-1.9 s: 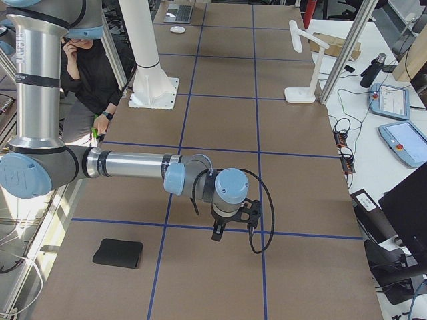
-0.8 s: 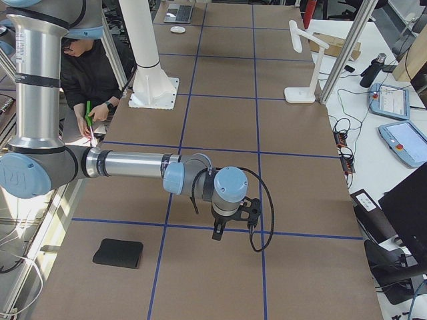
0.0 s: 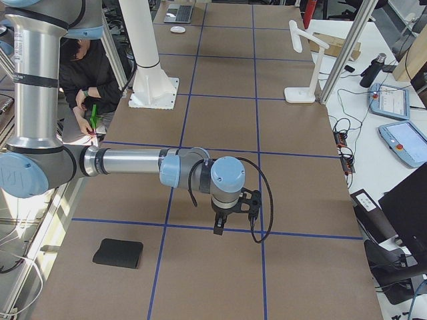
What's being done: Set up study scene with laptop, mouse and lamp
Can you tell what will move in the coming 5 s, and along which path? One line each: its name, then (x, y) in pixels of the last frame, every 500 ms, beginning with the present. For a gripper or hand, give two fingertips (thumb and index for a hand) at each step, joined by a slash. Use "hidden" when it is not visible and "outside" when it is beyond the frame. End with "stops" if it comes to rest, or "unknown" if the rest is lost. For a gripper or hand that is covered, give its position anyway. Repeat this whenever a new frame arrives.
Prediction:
grey open laptop: (181, 11) (181, 11) (181, 11) (181, 11) (181, 11) (181, 11) (181, 11) (183, 10) (192, 7) (206, 6) (217, 8)
human hand on the right: (78, 101)/(82, 109) (79, 101)/(84, 110) (84, 110)/(88, 119) (90, 120)/(93, 129) (96, 130)/(97, 139) (96, 130)/(97, 139) stops

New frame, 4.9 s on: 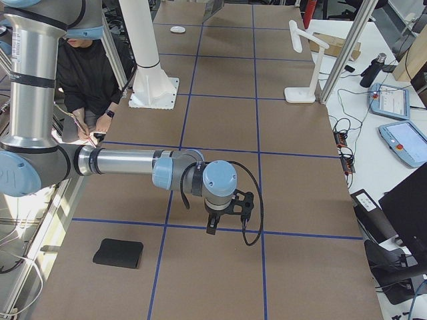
grey open laptop: (216, 5) (222, 17) (228, 29) (234, 41) (235, 49) (234, 53) (239, 59) (244, 64) (246, 68) (247, 70) (247, 72)
robot's left gripper: outside outside outside (247, 3)/(248, 3) (248, 13)/(249, 13) (249, 20)/(249, 20) (252, 25)/(253, 25) (259, 30)/(260, 30) (264, 35)/(265, 35) (266, 39)/(267, 39) (267, 44)/(267, 44)
robot's right gripper: (219, 203)/(213, 227) (220, 200)/(215, 224) (222, 196)/(218, 221) stops

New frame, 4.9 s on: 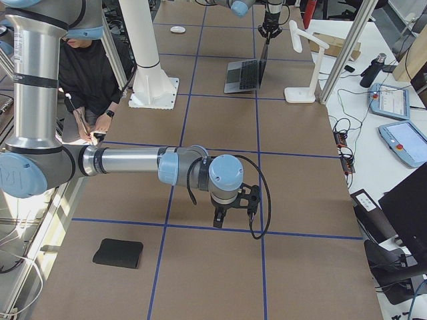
robot's left gripper: (266, 42)/(267, 42) (268, 46)/(268, 46) (268, 47)/(269, 48) (266, 47)/(272, 47) (265, 37)/(281, 37) (259, 27)/(273, 28) (253, 21)/(266, 22) (249, 24)/(262, 26) (246, 29)/(258, 32) (239, 26)/(248, 31) (232, 22)/(238, 29)
robot's right gripper: (225, 196)/(219, 220) (226, 198)/(221, 222) (226, 198)/(221, 223) (227, 199)/(222, 223) (232, 195)/(228, 219) (234, 196)/(229, 220) (214, 204)/(208, 228) (181, 215)/(180, 240) (159, 231)/(163, 254) (150, 235)/(156, 257) (147, 234)/(153, 257)

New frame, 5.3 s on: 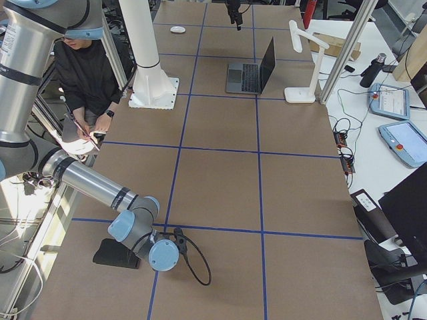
black mouse pad: (118, 253) (118, 253) (118, 253) (118, 253) (117, 252) (115, 251) (114, 250) (126, 245) (152, 215) (181, 175) (210, 135)
robot's right gripper: (145, 234)/(152, 257) (140, 237)/(147, 259) (136, 239)/(143, 261) (131, 241)/(138, 262) (128, 240)/(135, 261) (127, 239)/(134, 259) (130, 244)/(132, 251) (140, 239)/(140, 239) (166, 193)/(166, 193) (203, 158)/(203, 158) (222, 119)/(222, 119)

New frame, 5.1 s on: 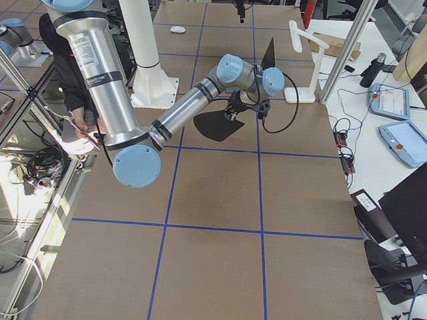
black mouse pad: (218, 125) (225, 125) (232, 125) (237, 122) (240, 117) (242, 113) stops
robot's left gripper: (238, 13)/(241, 21) (247, 2)/(249, 10) outside/(251, 6) stops
robot's right gripper: (223, 113)/(223, 113) (228, 113)/(228, 113) (237, 113)/(237, 113) (244, 108)/(244, 108) (248, 104)/(248, 104) (250, 100)/(250, 100) (249, 100)/(249, 100) (250, 100)/(250, 100) (250, 99)/(250, 99) (255, 96)/(253, 101) (265, 89)/(261, 102)

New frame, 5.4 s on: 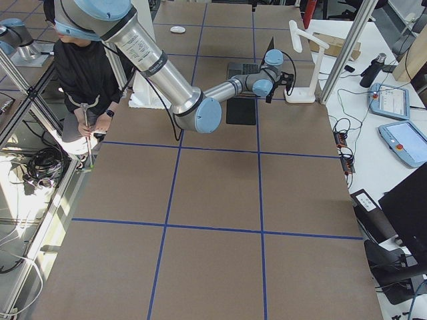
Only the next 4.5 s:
robot's left gripper: (250, 1)/(252, 9) (241, 2)/(242, 9) (225, 2)/(227, 8) (215, 9)/(217, 15) (203, 13)/(204, 19) (194, 15)/(194, 20) (189, 16)/(188, 22) (183, 19)/(181, 24) (180, 20)/(177, 25) (179, 23)/(176, 29)
robot's right gripper: (272, 89)/(268, 102) (272, 98)/(268, 112) (264, 112)/(261, 125) (253, 121)/(251, 135) (245, 125)/(244, 139) (244, 125)/(243, 140) (243, 125)/(242, 139) (241, 123)/(240, 137) stops

